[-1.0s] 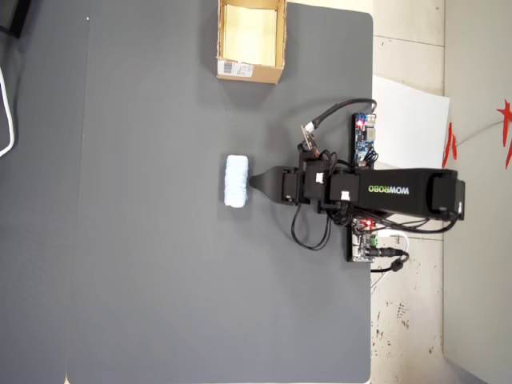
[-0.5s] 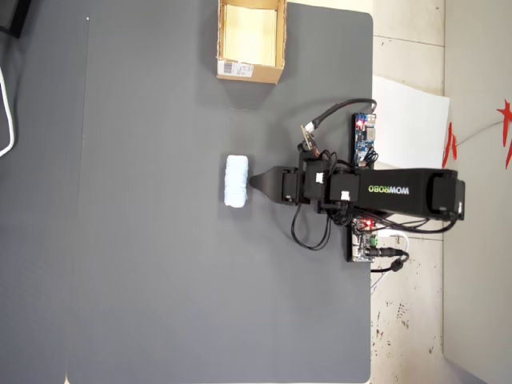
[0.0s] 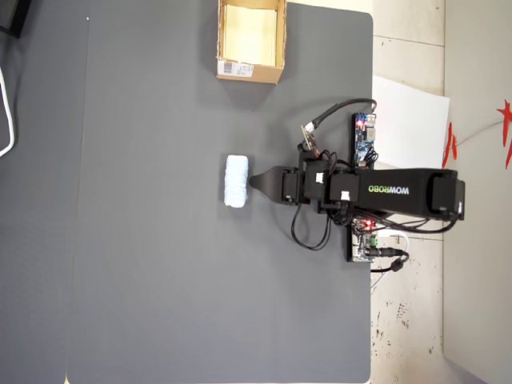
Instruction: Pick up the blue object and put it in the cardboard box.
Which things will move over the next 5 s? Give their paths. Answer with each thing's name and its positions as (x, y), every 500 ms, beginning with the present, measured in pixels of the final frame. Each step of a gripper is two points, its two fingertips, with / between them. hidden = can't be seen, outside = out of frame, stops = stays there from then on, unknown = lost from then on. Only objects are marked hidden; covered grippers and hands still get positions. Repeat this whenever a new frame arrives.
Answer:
light blue sponge: (236, 181) (236, 181) (236, 181) (236, 181) (236, 181) (236, 181) (236, 181) (236, 181) (233, 178) (237, 161) (244, 140)
black robot gripper: (250, 182)/(253, 182) (250, 182)/(253, 182) (250, 182)/(253, 182) (250, 182)/(253, 182) (249, 183)/(255, 183) (248, 185)/(260, 186) (238, 186)/(257, 186) (222, 184)/(250, 185) (220, 179)/(240, 180) (225, 160)/(240, 163) (231, 138)/(243, 142)

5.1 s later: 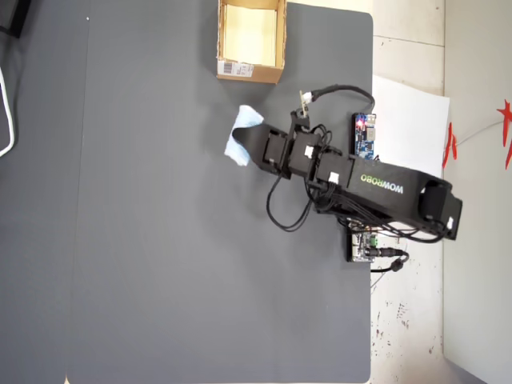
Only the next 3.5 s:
light blue sponge: (245, 136) (252, 63) (254, 23) (242, 14) stops
black robot gripper: (233, 134)/(244, 138) (246, 49)/(251, 67) (258, 9)/(258, 41) (255, 35)/(256, 68) (247, 110)/(249, 125) (242, 173)/(245, 173) (249, 182)/(252, 182) (249, 182)/(252, 182)

